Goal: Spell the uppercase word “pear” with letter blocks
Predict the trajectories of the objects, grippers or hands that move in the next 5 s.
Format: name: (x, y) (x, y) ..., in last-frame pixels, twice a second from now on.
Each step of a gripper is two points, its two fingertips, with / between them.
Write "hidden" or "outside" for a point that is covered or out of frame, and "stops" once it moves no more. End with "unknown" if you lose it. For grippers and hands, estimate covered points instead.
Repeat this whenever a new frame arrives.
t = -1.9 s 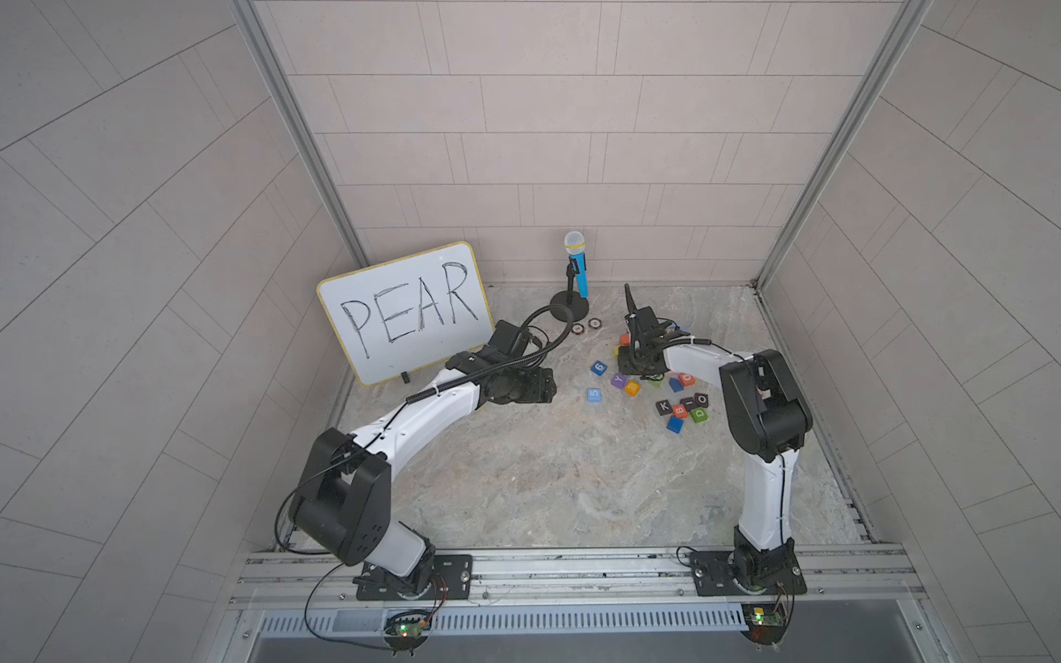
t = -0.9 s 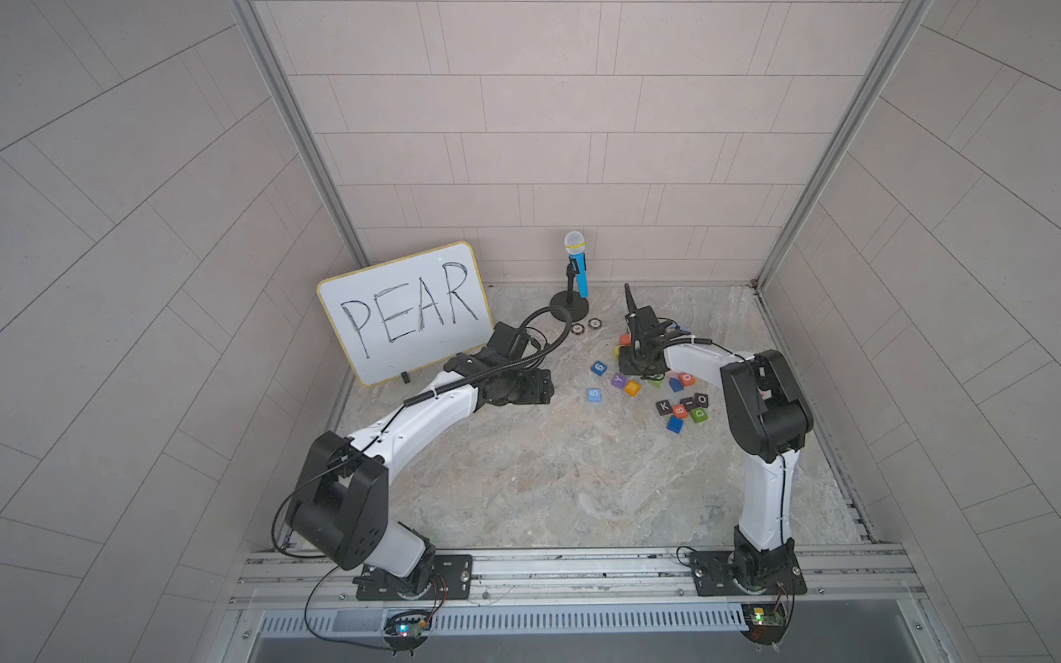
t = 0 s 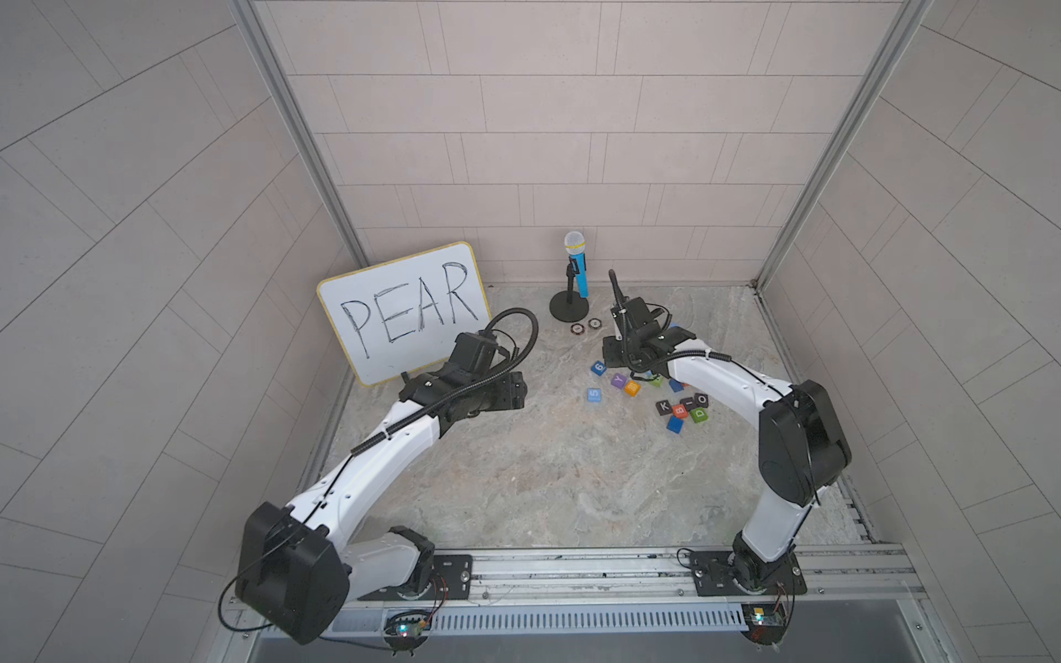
left gripper: (524, 398)/(522, 383) (494, 406)/(488, 391) (481, 407)/(473, 392) (471, 405)/(460, 391) stops
right gripper: (608, 361)/(608, 350) (577, 381)/(577, 369) (545, 395)/(545, 384) (514, 406)/(514, 394) (498, 408)/(498, 396) stops

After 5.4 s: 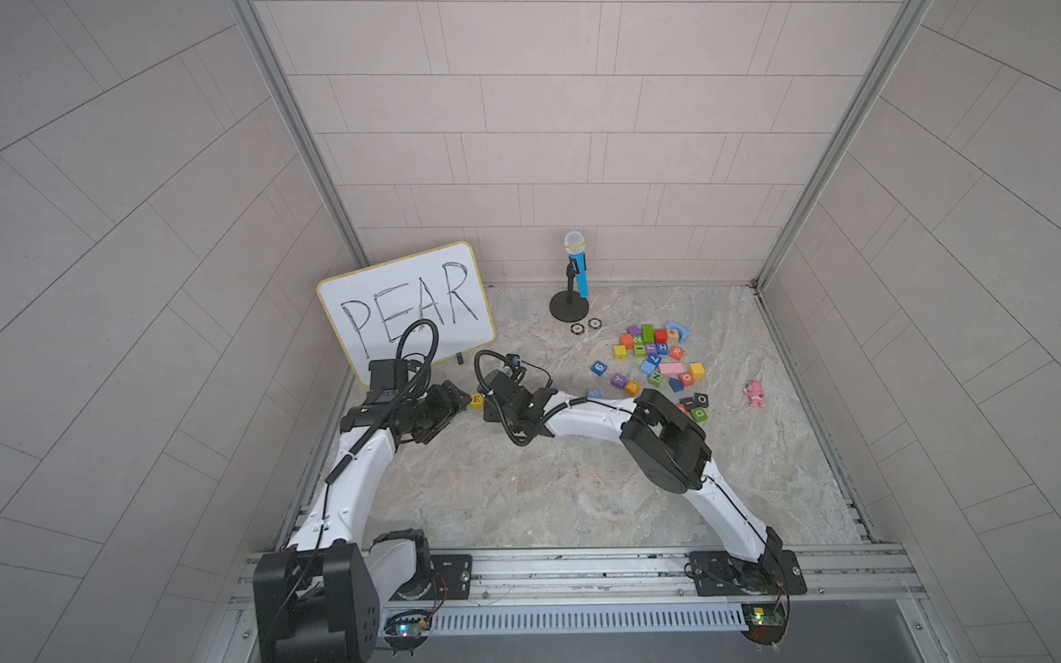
left gripper: (467, 403)/(456, 390) (467, 403)/(456, 390) (467, 403)/(456, 390) (468, 403)/(456, 390) (469, 403)/(457, 390) (469, 403)/(458, 390) (469, 403)/(458, 390) (469, 403)/(458, 390) (469, 403)/(458, 390) (475, 402)/(463, 388) (502, 396)/(492, 383)
right gripper: (492, 411)/(492, 398) (492, 413)/(492, 396) (496, 409)/(496, 393) (497, 410)/(497, 393) (498, 411)/(498, 394) (499, 411)/(499, 394) (499, 411)/(499, 394) (498, 412)/(498, 396) (497, 412)/(497, 395) (507, 406)/(507, 389) (564, 380)/(564, 363)

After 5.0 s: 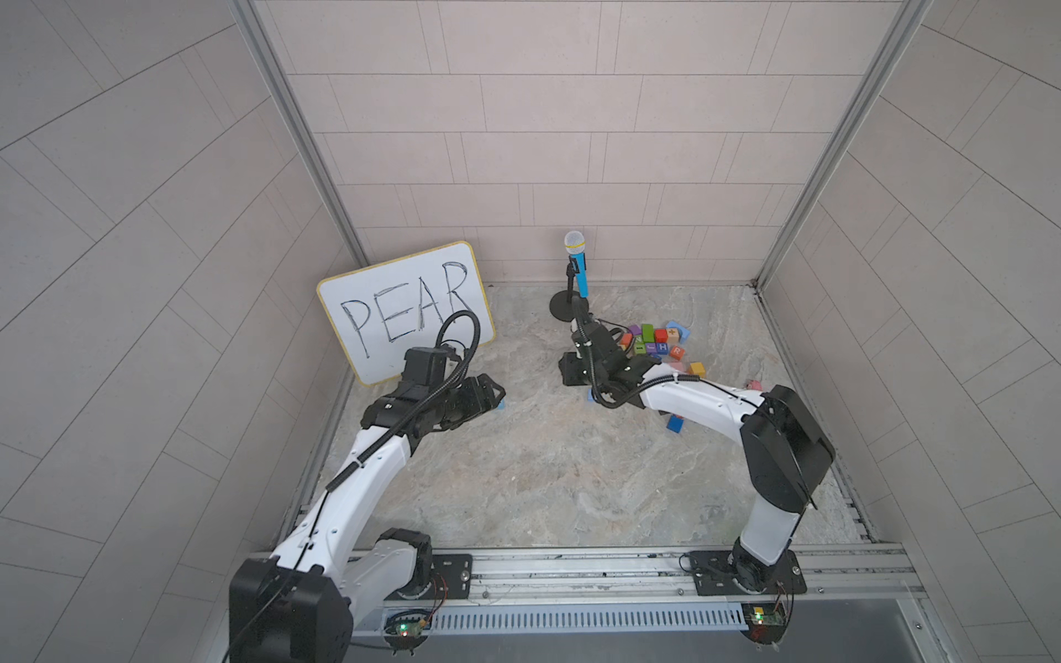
left gripper: (502, 396)/(492, 383) (531, 386)/(522, 373) (556, 376)/(548, 363) (570, 372)/(564, 359) (575, 373)/(570, 360) (575, 373)/(570, 360) (574, 373)/(569, 360) (573, 373)/(568, 360) (571, 374)/(566, 361) stops
right gripper: (564, 380)/(564, 363) (614, 363)/(615, 347) (654, 352)/(657, 338) (670, 353)/(674, 338) stops

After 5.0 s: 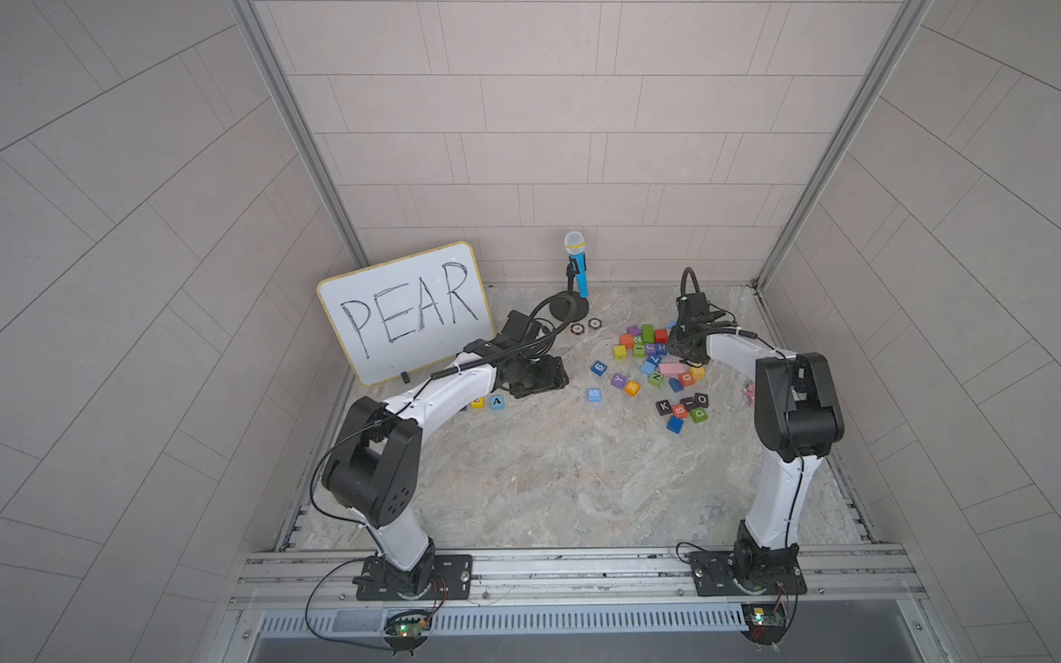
left gripper: (567, 380)/(562, 366) (532, 386)/(525, 373) (497, 392)/(487, 379) (477, 397)/(466, 384) stops
right gripper: (675, 355)/(680, 343) (617, 365)/(620, 353) (560, 375)/(561, 364) (521, 393)/(521, 382) (514, 400)/(514, 389) stops

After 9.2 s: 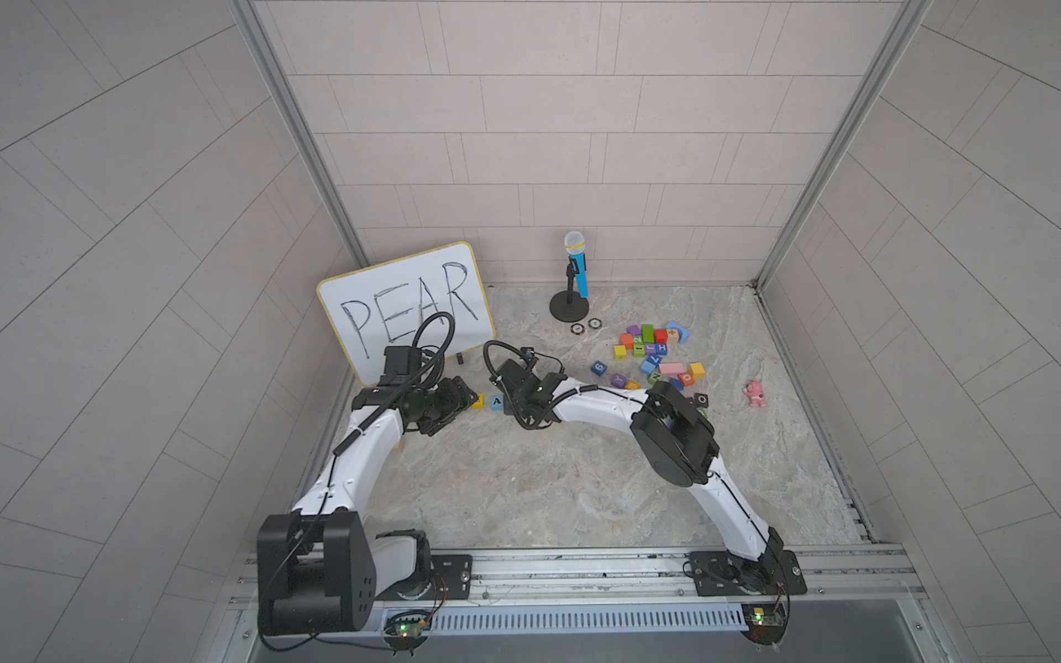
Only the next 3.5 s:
right gripper: (514, 408)/(514, 394) (513, 408)/(513, 394) (513, 409)/(513, 393) (515, 408)/(515, 391) (522, 404)/(522, 387) (570, 399)/(574, 386) (632, 392)/(643, 385) (681, 386)/(698, 385)

